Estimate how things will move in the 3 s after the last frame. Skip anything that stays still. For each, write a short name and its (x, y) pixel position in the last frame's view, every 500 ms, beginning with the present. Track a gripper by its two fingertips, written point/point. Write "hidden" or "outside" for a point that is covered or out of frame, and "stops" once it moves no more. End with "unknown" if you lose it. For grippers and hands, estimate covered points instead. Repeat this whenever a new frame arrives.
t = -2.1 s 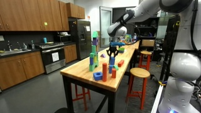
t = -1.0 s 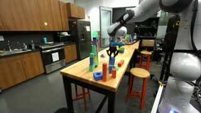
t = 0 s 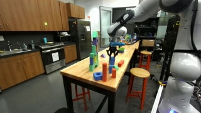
blue rectangular block: (112, 62) (112, 62) (113, 64) (114, 66) stops
gripper: (114, 60)/(110, 60) (114, 60)/(110, 60) (117, 60)/(112, 61) stops

